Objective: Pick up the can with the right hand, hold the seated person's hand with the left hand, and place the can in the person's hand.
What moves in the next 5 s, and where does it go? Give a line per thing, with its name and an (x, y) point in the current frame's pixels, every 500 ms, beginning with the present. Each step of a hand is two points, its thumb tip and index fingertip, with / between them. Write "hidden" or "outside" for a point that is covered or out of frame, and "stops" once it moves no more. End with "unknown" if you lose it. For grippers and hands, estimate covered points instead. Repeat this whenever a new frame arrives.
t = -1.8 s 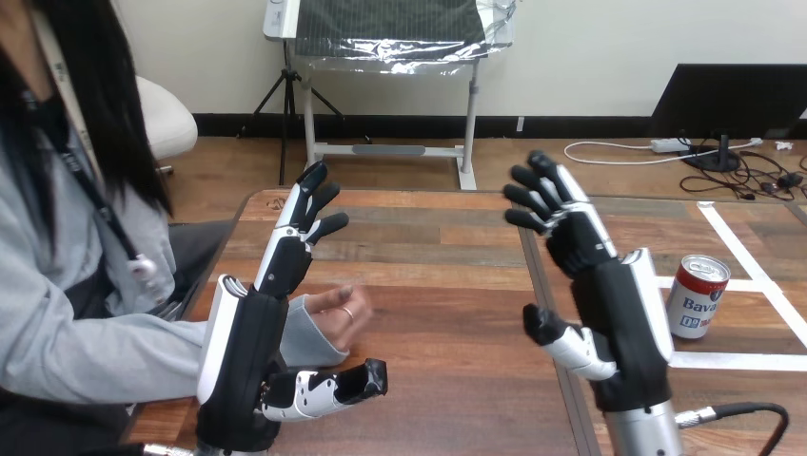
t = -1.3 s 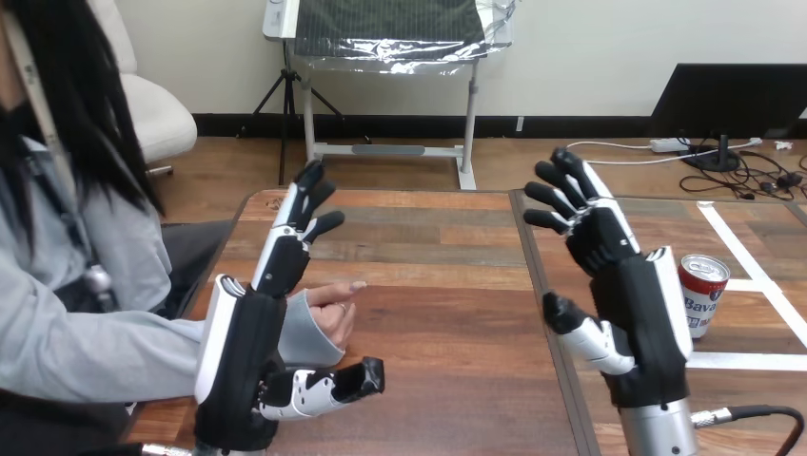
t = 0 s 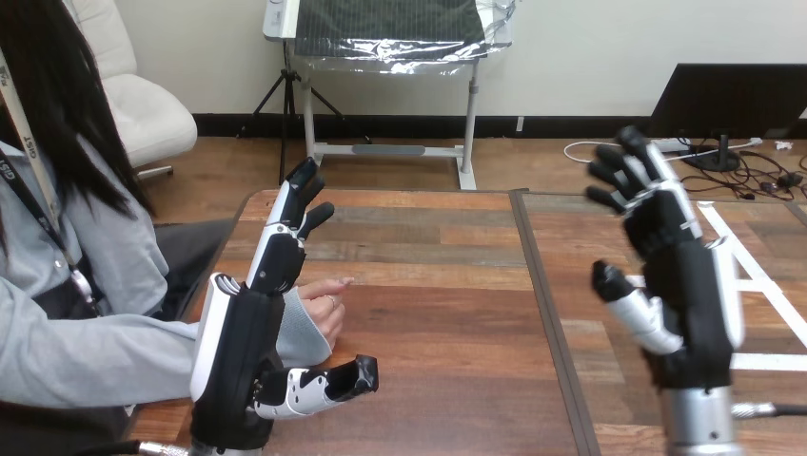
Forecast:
left robot hand: (372, 373)/(311, 161) (369, 370)/(310, 161) (369, 370)/(310, 163) (366, 369)/(306, 163) (362, 368)/(303, 164) (358, 367)/(299, 165) (354, 369)/(288, 161) (351, 370)/(283, 160) (348, 375)/(282, 164) (341, 380)/(276, 166) (332, 383)/(267, 165)
right robot hand: (599, 268)/(624, 132) (659, 224)/(687, 103) (707, 194)/(741, 91) (707, 189)/(753, 98) (706, 185)/(764, 106) (705, 180)/(775, 113) (695, 183)/(770, 126) (687, 188)/(760, 138) (688, 191)/(759, 147) (689, 198)/(762, 160) (686, 209)/(763, 178)

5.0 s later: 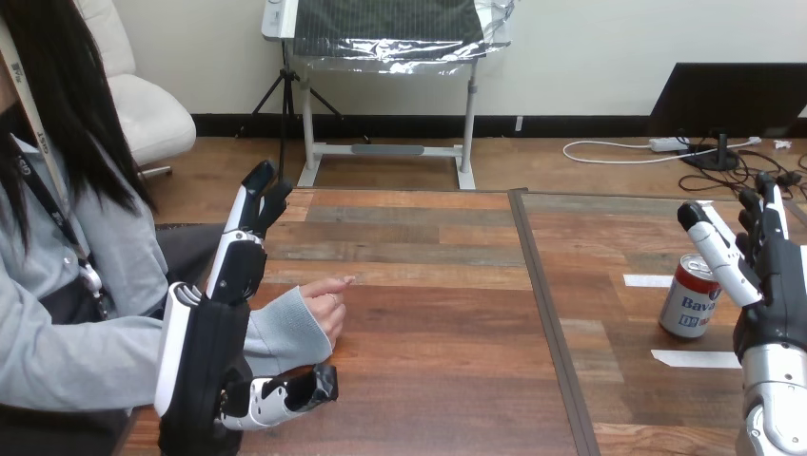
left robot hand: (332, 383)/(267, 165) (332, 384)/(268, 166) (332, 385)/(268, 166) (334, 386)/(270, 166) (335, 387)/(272, 166) (334, 389)/(272, 168) (332, 392)/(272, 170) (330, 394)/(271, 173) (325, 399)/(267, 177) stops
right robot hand: (686, 209)/(763, 178) (680, 218)/(755, 190) (673, 227)/(748, 202) (669, 235)/(744, 214) (666, 246)/(740, 229) (663, 254)/(736, 238) (660, 261)/(732, 246) (657, 268)/(729, 253) (651, 274)/(727, 254) (644, 288)/(725, 258) (646, 302)/(724, 268)

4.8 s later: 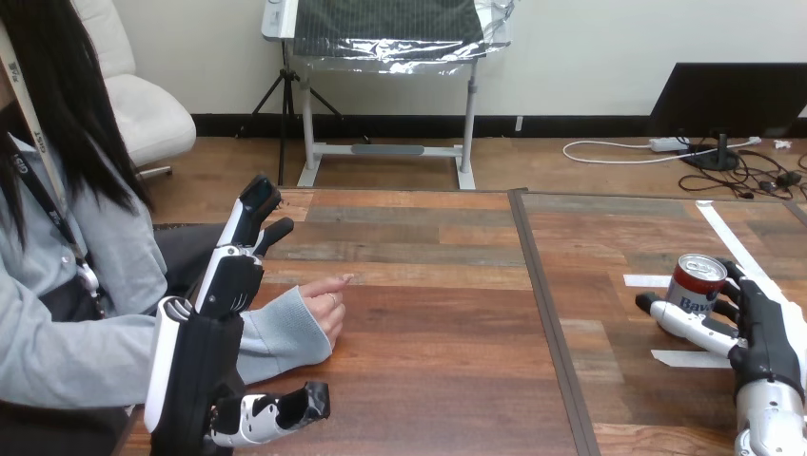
left robot hand: (324, 399)/(266, 179) (323, 401)/(269, 181) (323, 402)/(275, 184) stops
right robot hand: (641, 300)/(724, 262) (654, 305)/(724, 277) (665, 304)/(721, 286) (674, 305)/(722, 294) (676, 305)/(723, 295) (675, 304)/(725, 293) (675, 303)/(726, 292) (674, 302)/(729, 289) (669, 299)/(737, 280) (667, 293)/(749, 272) (666, 287)/(756, 269)

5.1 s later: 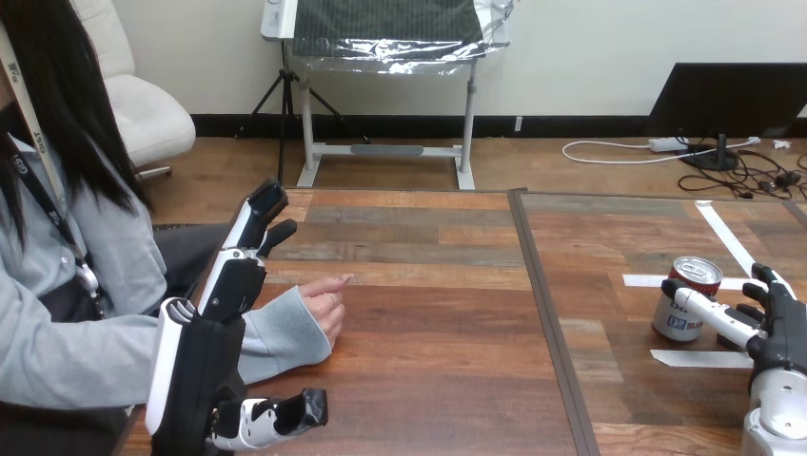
red and white can: (687, 300) (687, 300) (687, 300) (679, 301) (665, 304) (652, 306) (652, 306) (652, 306) (652, 306) (637, 310) (628, 311)
right robot hand: (666, 286)/(757, 268) (658, 281)/(744, 265) (646, 273)/(730, 254) (638, 268)/(719, 247) (632, 266)/(710, 242) (625, 263)/(701, 238) (624, 268)/(697, 242) (618, 268)/(691, 243) (610, 265)/(682, 244) (601, 267)/(673, 246) (592, 270)/(662, 246)

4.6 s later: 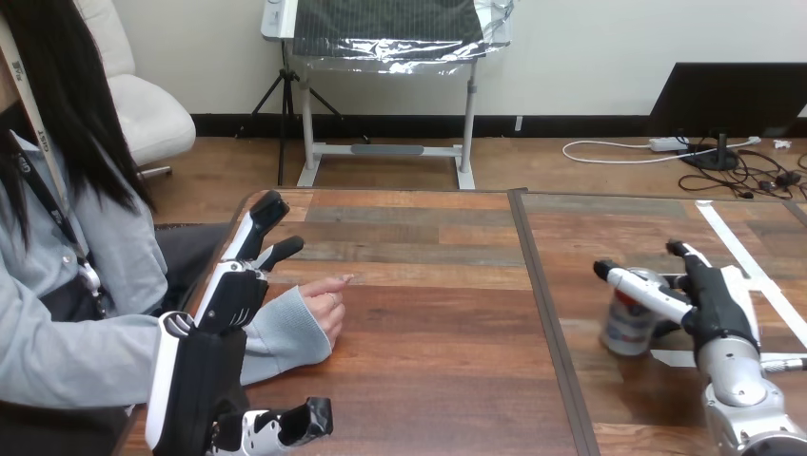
right robot hand: (599, 267)/(671, 247) (591, 271)/(660, 246) (586, 278)/(654, 239) (583, 295)/(647, 242) (580, 307)/(638, 256) (581, 307)/(634, 261) (584, 305)/(638, 264) (589, 305)/(645, 268) (592, 301)/(645, 268) (592, 296)/(640, 265) (589, 293)/(632, 262)

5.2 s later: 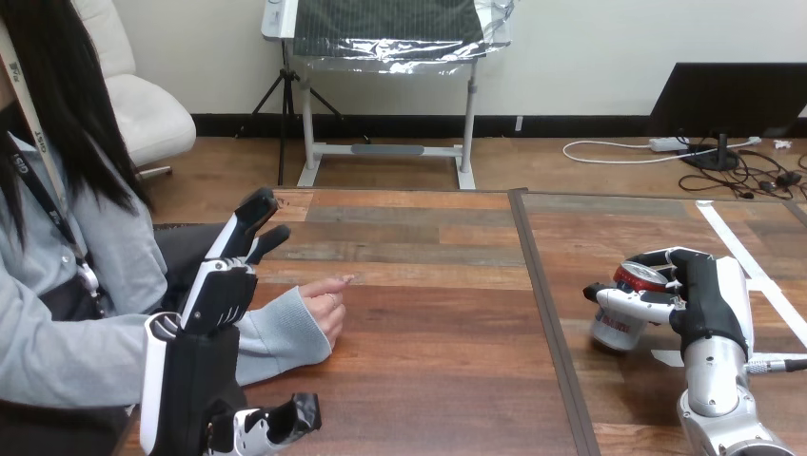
red and white can: (629, 307) (625, 301) (619, 299) (614, 307) (608, 309) (602, 311) stops
left robot hand: (313, 411)/(270, 193) (315, 408)/(274, 195) (320, 407)/(277, 195) (324, 405)/(278, 195) (325, 404)/(279, 195) (328, 403)/(280, 196) (329, 402)/(277, 195) (325, 400)/(272, 193) (323, 397)/(267, 191) stops
right robot hand: (588, 292)/(629, 261) (584, 286)/(623, 256) (579, 286)/(615, 252) (575, 286)/(612, 251) (569, 283)/(605, 246) (558, 281)/(593, 241) (554, 283)/(587, 242) (552, 288)/(587, 244) (550, 295)/(589, 242) (547, 306)/(594, 241) (549, 315)/(604, 253)

